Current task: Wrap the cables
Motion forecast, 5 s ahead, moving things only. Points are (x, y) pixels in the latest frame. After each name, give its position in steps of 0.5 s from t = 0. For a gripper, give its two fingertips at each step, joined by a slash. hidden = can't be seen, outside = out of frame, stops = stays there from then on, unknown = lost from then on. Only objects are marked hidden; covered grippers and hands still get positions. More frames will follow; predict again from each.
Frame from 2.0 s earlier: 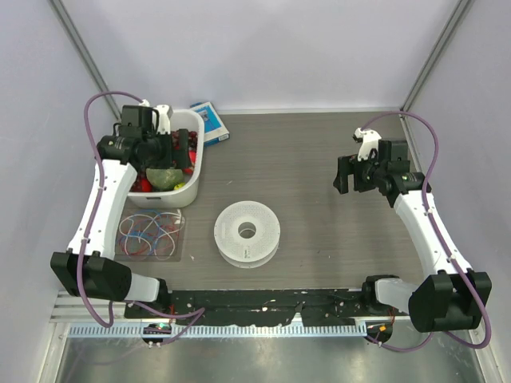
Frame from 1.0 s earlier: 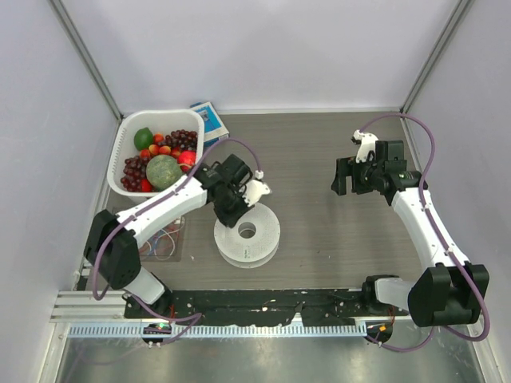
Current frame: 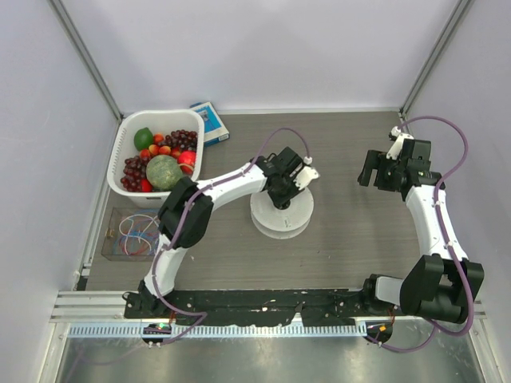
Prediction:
white plastic spool: (282, 208) (288, 199) stops
thin blue cable: (149, 233) (149, 233) (149, 233) (149, 233) (149, 233) (149, 233) (149, 233) (149, 233) (149, 233) (149, 232) (146, 221)
robot's left gripper: (284, 205)/(284, 205) (286, 172)/(290, 179) (150, 163)/(167, 175) (114, 217)/(130, 222) (146, 240)/(157, 247) (136, 229)/(139, 239) (144, 231)/(144, 237) (144, 229)/(143, 235) (143, 231)/(143, 235) (139, 226)/(139, 226) (131, 177)/(131, 177)
robot's right gripper: (360, 180)/(384, 184) (357, 178)/(381, 182) (351, 175)/(373, 178) (329, 184)/(351, 183) (318, 185)/(340, 182) (316, 185)/(337, 181) (316, 187)/(336, 184) (315, 189)/(335, 186) (315, 190)/(335, 187) (316, 190)/(336, 187) (313, 169)/(333, 163)

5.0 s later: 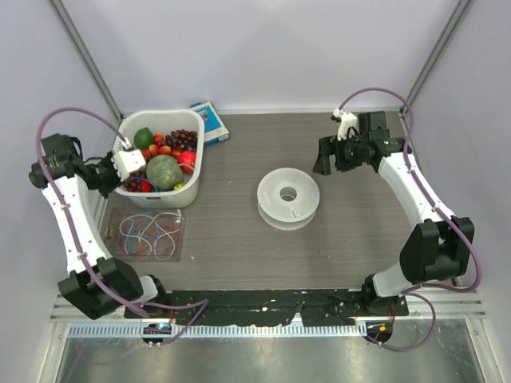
thin blue cable: (145, 222) (150, 209) (160, 195) (161, 194) (163, 198) (177, 155) (185, 143) (191, 138) (202, 130) (189, 140) (195, 133)
robot's left gripper: (130, 180)/(130, 180) (160, 140)/(160, 140) (165, 117)/(165, 117) (165, 116)/(165, 116) (150, 125)/(167, 127) (130, 187)/(145, 194) (145, 214)/(156, 231) (163, 227)/(169, 239) (168, 239)/(170, 244) (144, 197)/(144, 197) (136, 193)/(136, 193)
robot's right gripper: (314, 171)/(333, 165) (266, 157)/(281, 141) (188, 161)/(199, 135) (156, 156)/(161, 140) (162, 137)/(162, 136) (183, 96)/(183, 96) (193, 51)/(193, 51) (200, 35)/(200, 35) (209, 20)/(209, 20) (206, 52)/(206, 52) (210, 65)/(210, 65)

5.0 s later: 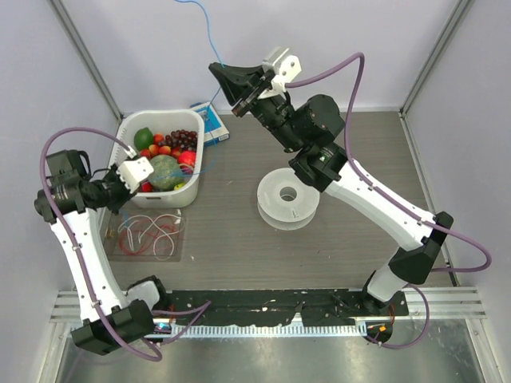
thin blue cable: (196, 132) (196, 135) (207, 145) (221, 140) (249, 153) (274, 163) (291, 143) (299, 159) (299, 157) (300, 155) (307, 156)
robot's left gripper: (137, 192)/(137, 192) (148, 168)/(148, 168) (151, 207)/(151, 207) (168, 172)/(168, 172) (208, 163)/(208, 163) (248, 202)/(248, 202) (239, 222)/(239, 222) (236, 227)/(233, 254) (246, 171)/(257, 197) (290, 176)/(298, 199) (311, 199)/(315, 210)
robot's right gripper: (211, 65)/(211, 65) (220, 73)/(220, 73) (223, 77)/(223, 77) (241, 81)/(242, 81) (289, 141)/(289, 141) (291, 145)/(291, 145) (312, 77)/(312, 76) (317, 35)/(317, 35) outside outside outside

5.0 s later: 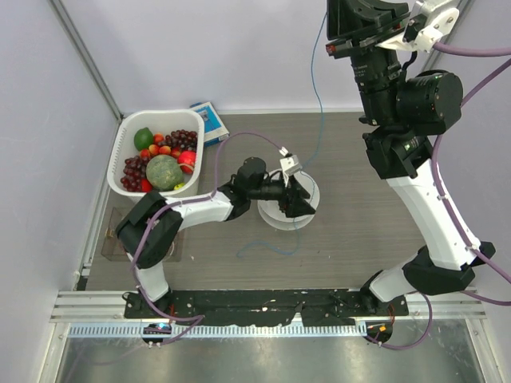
thin blue cable: (307, 156) (304, 155) (310, 154) (309, 153) (300, 107) (366, 140) (400, 127) (397, 157) (352, 184) (349, 211) (348, 214)
robot's left gripper: (309, 197)/(314, 210) (295, 191)/(295, 191) (295, 205)/(302, 224) (308, 213)/(308, 214) (279, 130)/(279, 130) (371, 166)/(371, 166) (406, 143)/(406, 143) (340, 195)/(353, 212) (255, 169)/(269, 192) (231, 164)/(241, 193) (246, 175)/(249, 195)
robot's right gripper: outside outside outside outside (342, 23)/(342, 23) (386, 29)/(386, 29) (435, 21)/(435, 21) (407, 47)/(407, 47) (345, 120)/(345, 120) (303, 183)/(303, 183) (298, 194)/(298, 194)

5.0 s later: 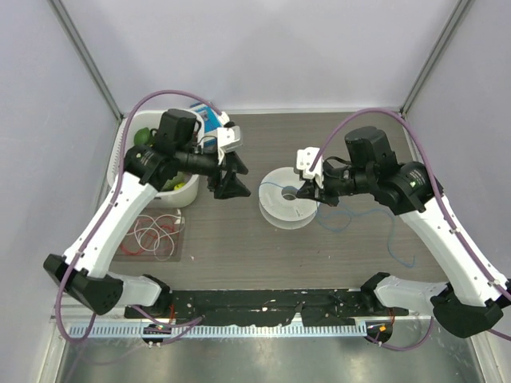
thin blue cable: (348, 215) (347, 215) (345, 214) (343, 210) (338, 204) (337, 201) (336, 200) (335, 199) (334, 199) (335, 199) (342, 198)
robot's left gripper: (248, 173)/(251, 193) (257, 186)/(258, 196) (259, 192)/(259, 192) (259, 161)/(259, 161) (252, 132)/(252, 132) (250, 130)/(250, 130) (250, 129)/(250, 129) (249, 127)/(249, 127) (248, 125)/(248, 125) (247, 123)/(248, 123) (236, 150)/(255, 147)
robot's right gripper: (297, 194)/(297, 194) (293, 196)/(293, 196) (293, 196)/(293, 196) (289, 196)/(289, 195) (277, 190)/(280, 181) (284, 163)/(306, 138) (262, 150)/(281, 120) (249, 147)/(263, 119) (249, 137)/(255, 126) (253, 131)/(253, 131) (296, 110)/(296, 110)

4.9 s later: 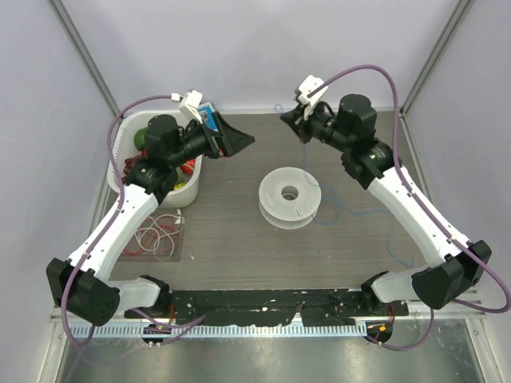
white plastic spool: (290, 198) (290, 198) (291, 198) (271, 196) (253, 215) (251, 223) (252, 224) (254, 224) (256, 224) (258, 224) (261, 224)
thin blue cable: (339, 198) (352, 198) (357, 199) (354, 202) (349, 210) (346, 215) (344, 217) (342, 218) stops
robot's left gripper: (236, 139)/(253, 137) (247, 190)/(265, 185) (274, 197)/(282, 193) (277, 189)/(277, 189) (242, 224)/(242, 225) (240, 230)/(240, 232) (238, 214)/(238, 237) (226, 193)/(233, 213) (239, 193)/(242, 215) (247, 201)/(247, 221) (253, 201)/(253, 217)
robot's right gripper: (282, 116)/(282, 116) (340, 107)/(340, 107) (357, 114)/(357, 114) (347, 123)/(347, 123) (302, 170)/(302, 170) (280, 207)/(280, 207) (275, 208)/(275, 208) (270, 216)/(270, 216) (269, 212)/(269, 212) (266, 214)/(266, 214) (264, 211)/(264, 211)

